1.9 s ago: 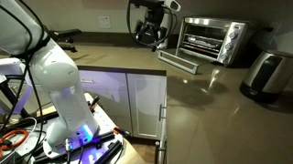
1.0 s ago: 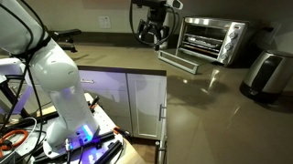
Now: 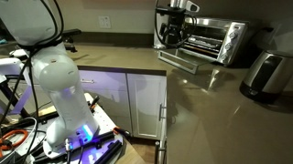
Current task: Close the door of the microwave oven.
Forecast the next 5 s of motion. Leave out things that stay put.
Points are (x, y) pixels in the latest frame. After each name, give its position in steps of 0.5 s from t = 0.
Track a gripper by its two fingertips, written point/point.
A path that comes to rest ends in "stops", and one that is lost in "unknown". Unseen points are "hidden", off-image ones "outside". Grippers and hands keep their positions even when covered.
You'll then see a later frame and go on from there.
gripper: (177, 49)/(164, 44) (177, 49)/(165, 45) (170, 50)/(159, 47) (166, 56)/(158, 53) (165, 61)/(162, 60) (165, 63)/(165, 63) (168, 63)/(168, 63) (171, 64)/(171, 64) (171, 64)/(171, 64) (172, 64)/(172, 64) (176, 64)/(176, 64)

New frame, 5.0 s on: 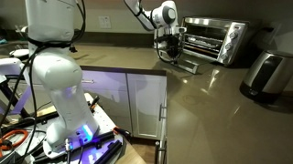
glass oven door with silver handle: (186, 60) (186, 60) (186, 59) (187, 57) (188, 54) (188, 53) (189, 52) (189, 50) (189, 50) (188, 53) (187, 55)
gripper: (176, 64)/(176, 64) (177, 64)/(177, 64) (182, 64)/(182, 64) (184, 59)/(184, 59) (186, 55)/(186, 55) (187, 53)/(187, 53) (188, 51)/(188, 51) (190, 47)/(190, 47) (192, 44)/(192, 44) (191, 43)/(191, 43) (187, 44)/(187, 44)

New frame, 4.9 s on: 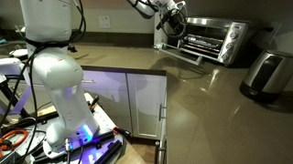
gripper: (187, 44)/(187, 44) (182, 48)/(182, 48) (181, 53)/(181, 53) (178, 57)/(178, 57) (178, 58)/(178, 58) (176, 59)/(176, 59) (176, 61)/(176, 61) (177, 60)/(177, 60) (178, 58)/(178, 57) (178, 56)/(178, 56) (179, 53)/(179, 53)

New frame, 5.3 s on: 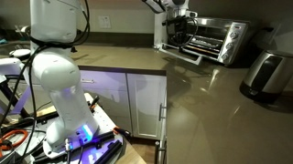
gripper: (181, 52)/(181, 52) (185, 51)/(185, 51) (187, 51)/(187, 51) (181, 54)/(181, 54) (179, 58)/(179, 58) (179, 59)/(179, 59) (176, 60)/(176, 60) (176, 61)/(176, 61) (180, 60)/(179, 60) (183, 54)/(183, 54) (188, 52)/(188, 52)

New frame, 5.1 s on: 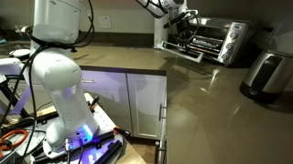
glass oven door with silver handle: (188, 53) (189, 50) (191, 47) (192, 45) (193, 44) (193, 44) (192, 45) (191, 46) (191, 46) (193, 44) (196, 42)
gripper: (188, 52)/(188, 52) (190, 49)/(190, 49) (199, 43)/(199, 43) (204, 40)/(204, 40) (208, 37)/(208, 37) (212, 32)/(212, 32) (213, 28)/(213, 28) (199, 41)/(199, 41) (193, 48)/(192, 48) (196, 44)/(196, 44) (206, 35)/(206, 35)

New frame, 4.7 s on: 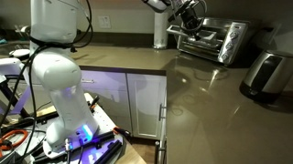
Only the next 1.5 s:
glass oven door with silver handle: (194, 43) (198, 41) (201, 41) (202, 41)
gripper: (199, 40)/(199, 40) (208, 34)/(208, 34) (211, 30)/(211, 31) (201, 32)/(201, 32)

